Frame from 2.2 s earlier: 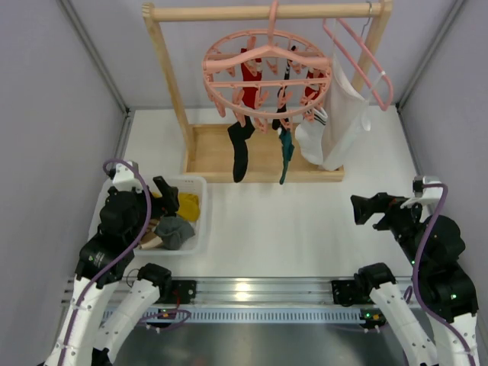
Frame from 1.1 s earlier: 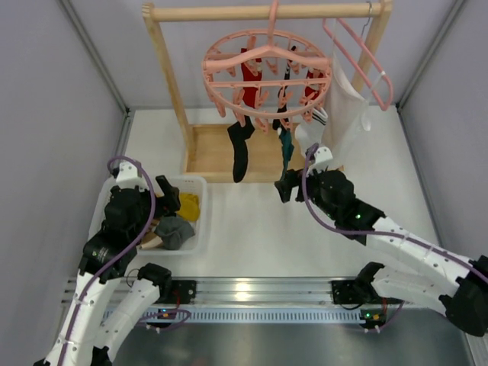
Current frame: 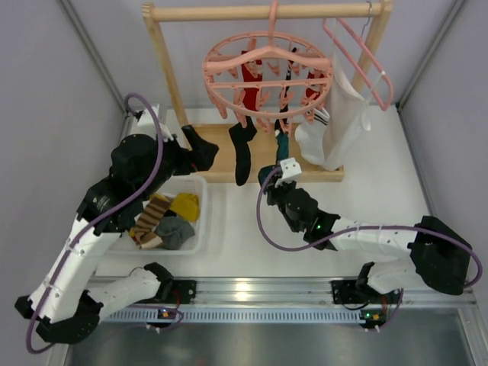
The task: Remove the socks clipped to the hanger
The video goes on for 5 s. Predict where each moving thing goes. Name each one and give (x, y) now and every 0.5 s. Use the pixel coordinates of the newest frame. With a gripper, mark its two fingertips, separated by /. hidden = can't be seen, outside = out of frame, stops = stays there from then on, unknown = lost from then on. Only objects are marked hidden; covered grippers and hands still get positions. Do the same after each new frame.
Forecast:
teal sock: (277, 159) (266, 171) (261, 179) (256, 183) (257, 189) (265, 208) (239, 211) (178, 205) (158, 215) stops
plain black sock: (242, 149) (238, 147) (229, 141) (227, 137) (231, 138) (235, 143) (246, 151) (252, 149) (259, 153) (268, 152) (273, 153)
red patterned sock: (252, 80) (258, 81) (268, 85) (262, 78) (267, 78) (263, 81) (252, 84) (249, 81) (239, 88) (236, 88) (231, 92)
black sock with white stripes: (285, 91) (291, 93) (300, 95) (294, 90) (299, 90) (295, 91) (284, 95) (281, 88) (273, 89) (268, 86) (265, 88)
red patterned sock: (313, 87) (316, 98) (321, 114) (315, 101) (321, 102) (321, 97) (315, 90) (312, 85) (306, 88) (303, 86) (299, 88)
white sock with black stripes: (311, 137) (309, 141) (307, 148) (303, 142) (308, 146) (310, 142) (317, 138) (317, 130) (314, 127) (318, 118) (317, 117)
robot's left gripper: (188, 150)/(216, 146) (255, 131)/(292, 137) (246, 122)/(278, 123) (256, 124)/(281, 125) (266, 122)/(274, 122) (254, 136)/(280, 138) (169, 159)/(203, 154) (98, 164)/(134, 149) (113, 162)/(150, 150) (217, 173)/(244, 178) (262, 171)/(287, 180)
robot's right gripper: (265, 177)/(266, 176) (259, 186)/(259, 186) (252, 192)/(253, 192) (249, 195)/(249, 195) (248, 196)/(249, 196) (262, 205)/(262, 205) (252, 207)/(252, 207) (165, 197)/(168, 193) (189, 220)/(204, 198) (273, 216)/(297, 200) (296, 211)/(323, 200)

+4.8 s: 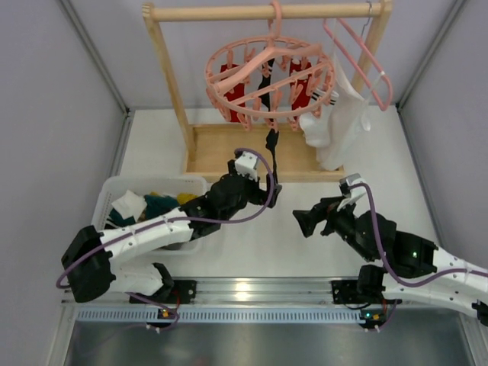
plain black sock: (272, 154) (274, 153) (272, 153) (271, 163) (272, 165) (273, 167) (273, 170) (248, 194) (172, 193) (140, 198) (135, 200)
red patterned sock: (232, 93) (231, 91) (231, 91) (232, 90) (232, 91) (233, 91) (237, 86) (236, 93) (226, 98) (225, 103) (228, 99)
black sock with white stripes: (265, 88) (264, 88) (263, 88) (265, 87) (265, 88) (266, 87) (270, 84) (266, 88) (255, 88) stops
white sock with black stripes: (317, 119) (316, 114) (316, 115) (319, 115) (319, 116) (319, 116) (321, 117) (323, 115) (316, 110) stops
robot's left gripper: (255, 176)/(280, 185) (269, 166)/(284, 170) (271, 168)/(271, 168) (277, 183)/(277, 183) (278, 186)/(278, 186) (281, 187)/(281, 187) (279, 189)/(279, 189) (248, 193)/(248, 193) (168, 179)/(168, 179) (132, 188)/(138, 183) (140, 189)/(163, 171)
robot's right gripper: (294, 210)/(320, 199) (296, 211)/(323, 200) (294, 185)/(321, 175) (255, 149)/(281, 141) (259, 130)/(282, 124) (260, 127)/(279, 122) (267, 123)/(272, 122) (258, 137)/(284, 130) (283, 163)/(316, 152) (283, 175)/(315, 164) (297, 177)/(328, 170)

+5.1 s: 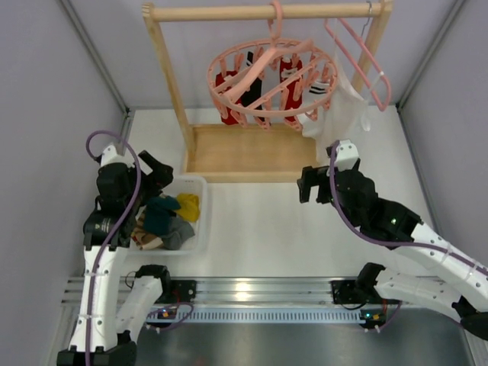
red patterned sock: (228, 98) (224, 100) (225, 101) (232, 100) (241, 97) (241, 105) (233, 137) hidden (233, 146) (237, 131) (228, 126)
black sock with white stripes: (253, 88) (253, 88) (253, 88) (258, 87) (264, 86) (252, 86) (239, 98) (234, 106) (227, 113) (233, 111) (240, 108)
red patterned sock: (291, 88) (289, 90) (289, 88) (295, 82) (301, 77) (289, 82) (269, 80) (252, 82) hidden (259, 85) (261, 85)
white sock with black stripes: (314, 109) (314, 109) (314, 109) (317, 108) (324, 106) (321, 103) (312, 93) (292, 90) (285, 88) (288, 89) (300, 91)
round pink clip hanger: (273, 78) (272, 78) (273, 78) (277, 77) (288, 76) (292, 76) (289, 73) (287, 75) stops
robot's left gripper: (148, 184)/(170, 168) (198, 177)/(220, 177) (193, 127)/(220, 130) (222, 94)/(248, 99) (237, 95)/(258, 102) (250, 100)/(270, 109) (275, 109)/(300, 121) (297, 110)/(327, 125) (253, 105)/(288, 117) (190, 139)/(220, 141) (205, 148)/(229, 152)
robot's right gripper: (299, 180)/(330, 173) (292, 198)/(318, 189) (296, 201)/(319, 189) (294, 205)/(316, 192) (290, 207)/(312, 194) (288, 209)/(309, 196) (293, 206)/(315, 194) (297, 206)/(321, 195) (298, 206)/(322, 195) (296, 206)/(320, 196) (292, 208)/(316, 197)

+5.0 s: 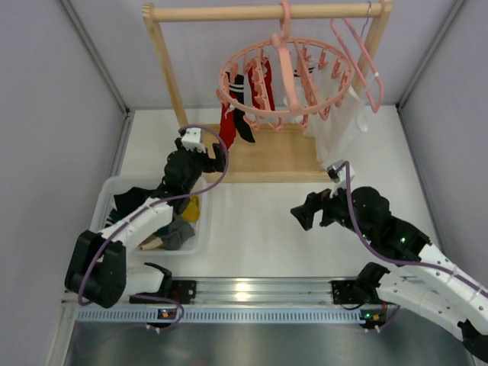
red patterned sock: (227, 126) (236, 124) (215, 127) (196, 128) (210, 144) (244, 164) (261, 174) (266, 179) (268, 185) (262, 192) (219, 187)
black sock with white stripes: (240, 108) (242, 104) (243, 103) (241, 103) (232, 117) (232, 126) (233, 130) (234, 133) (233, 132) (233, 130) (228, 129)
red patterned sock: (261, 85) (268, 84) (266, 85) (265, 85) (251, 91) (245, 96) (245, 102) (244, 103) hidden hidden (241, 95)
white sock with black stripes: (300, 91) (304, 91) (305, 93) (303, 95) (284, 93) (275, 91) stops
robot's left gripper: (203, 147)/(227, 151) (215, 131)/(233, 136) (227, 131)/(229, 132) (192, 135)/(192, 135) (206, 151)/(206, 151) (245, 178)/(245, 178) (263, 186)/(263, 186) (268, 188)/(268, 188) (269, 189)/(269, 189) (267, 189)/(267, 189) (214, 183)/(214, 183)
robot's right gripper: (292, 209)/(315, 197) (288, 211)/(311, 197) (284, 208)/(306, 195) (284, 204)/(307, 190) (287, 191)/(310, 175) (276, 168)/(298, 157) (241, 145)/(265, 136) (242, 129)/(264, 122) (247, 128)/(263, 122) (253, 121)/(258, 120) (232, 144)/(261, 132)

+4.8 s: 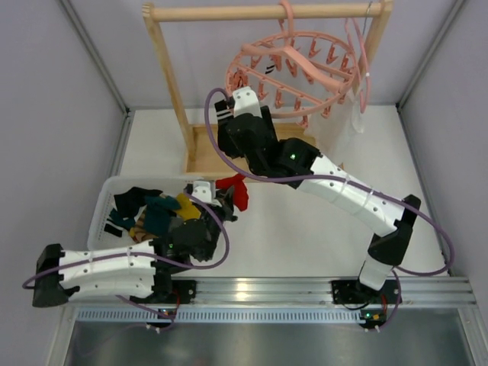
red patterned sock: (235, 190) (186, 182) (167, 187) (176, 223) (185, 228) stops
black sock with white stripes: (228, 130) (229, 126) (231, 121) (228, 121) (231, 119) (230, 118) (232, 117) (215, 109) (186, 102) (172, 111) (186, 121)
red patterned sock: (240, 95) (243, 95) (249, 93) (247, 94) (247, 95) (250, 95) (248, 95) (246, 95) (238, 95) (221, 99) (217, 95)
white sock with black stripes: (270, 91) (274, 91) (278, 90) (280, 91) (280, 91) (281, 91) (281, 91) (279, 91) (270, 91) (249, 91) (248, 91)
round pink clip hanger: (291, 75) (289, 75) (287, 76) (287, 77) (287, 77) (287, 77) (286, 77) (283, 77) (274, 78) (254, 78) (263, 77)
pink clothes hanger: (359, 63) (359, 63) (360, 62) (361, 61) (360, 62) (359, 63) (360, 63) (360, 62) (357, 62) (344, 65) (348, 64)
robot's left gripper: (231, 185)/(231, 185) (177, 179)/(177, 179) (153, 180)/(153, 180) (152, 213)/(175, 197) (196, 180)/(219, 177) (215, 148)/(237, 152) (223, 118)/(240, 124) (210, 106)/(210, 106) (181, 98)/(181, 98) (159, 105)/(159, 105) (183, 118)/(183, 118)
robot's right gripper: (235, 138)/(259, 129) (253, 158)/(282, 141) (269, 177)/(295, 158) (265, 178)/(293, 160) (265, 185)/(291, 167) (284, 195)/(307, 174) (282, 209)/(302, 184) (308, 204)/(330, 180) (307, 202)/(330, 180) (299, 202)/(323, 181) (297, 197)/(322, 178)

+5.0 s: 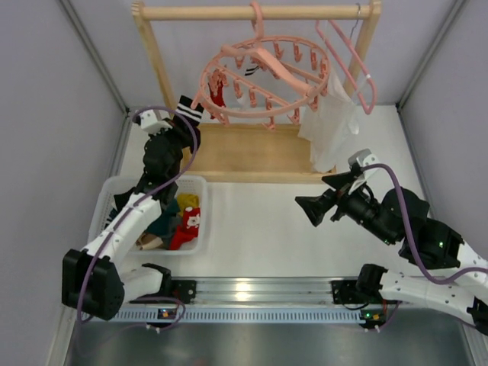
black sock with white stripes: (188, 122) (218, 131) (234, 146) (239, 155) (242, 162) (242, 162) (257, 161) (271, 155) hidden hidden hidden
red patterned sock: (217, 95) (218, 101) (216, 106) (219, 120) (221, 127) (220, 129) (226, 132) (223, 128) (221, 138) hidden hidden
white sock with black stripes: (249, 91) (251, 95) (244, 97) (241, 100) (235, 102) (235, 103) (235, 104) (236, 107) hidden hidden hidden
round pink clip hanger: (264, 77) (259, 79) (266, 78) (272, 78) (273, 76) (274, 75) (275, 74) (278, 70) (274, 71) stops
robot's left gripper: (186, 120)/(186, 120) (226, 133)/(226, 133) (237, 148)/(237, 148) (246, 160)/(246, 160) (242, 171)/(242, 171) (239, 172)/(239, 172) (262, 164)/(262, 164) (277, 159)/(277, 159) (279, 159)/(279, 159) (284, 159)/(285, 159) (281, 168)/(281, 168)
robot's right gripper: (296, 196)/(321, 177) (292, 182)/(319, 164) (264, 167)/(293, 149) (265, 150)/(295, 132) (241, 153)/(267, 137) (228, 144)/(254, 132) (242, 134)/(272, 124) (240, 128)/(267, 117) (239, 134)/(261, 123) (246, 130)/(265, 121) (246, 134)/(264, 126)

